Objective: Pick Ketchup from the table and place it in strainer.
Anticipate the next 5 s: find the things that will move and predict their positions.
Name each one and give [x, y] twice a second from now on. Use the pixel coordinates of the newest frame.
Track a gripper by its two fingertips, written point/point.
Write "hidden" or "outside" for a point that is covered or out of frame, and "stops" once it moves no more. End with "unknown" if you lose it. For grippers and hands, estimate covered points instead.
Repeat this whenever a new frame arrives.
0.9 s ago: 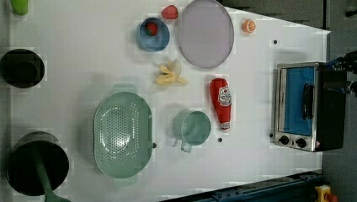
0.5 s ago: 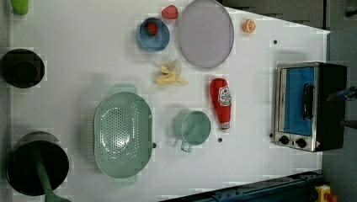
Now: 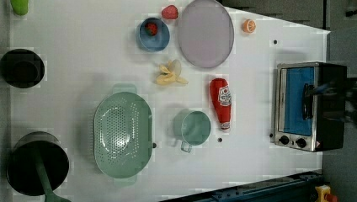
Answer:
red plush ketchup bottle: [221, 102] [221, 102] [221, 102] [221, 102] [221, 100] [240, 93] [259, 86] [216, 101] [158, 125] [121, 134] [121, 134]
black two-finger gripper: [306, 93]/[320, 114] [261, 101]/[278, 111] [231, 101]/[247, 105] [216, 105]/[233, 106] [210, 110]/[226, 109] [227, 102]/[245, 102] [244, 93]/[264, 95] [200, 112]/[221, 114] [141, 135]/[164, 137] [120, 136]/[142, 137] [154, 127]/[177, 133]

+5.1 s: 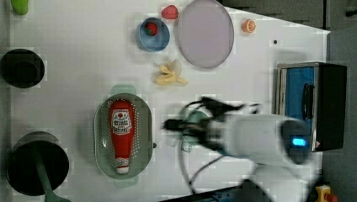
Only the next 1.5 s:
black two-finger gripper: [163, 124]/[186, 132] [252, 99]/[281, 118] outside [330, 95]/[344, 122]

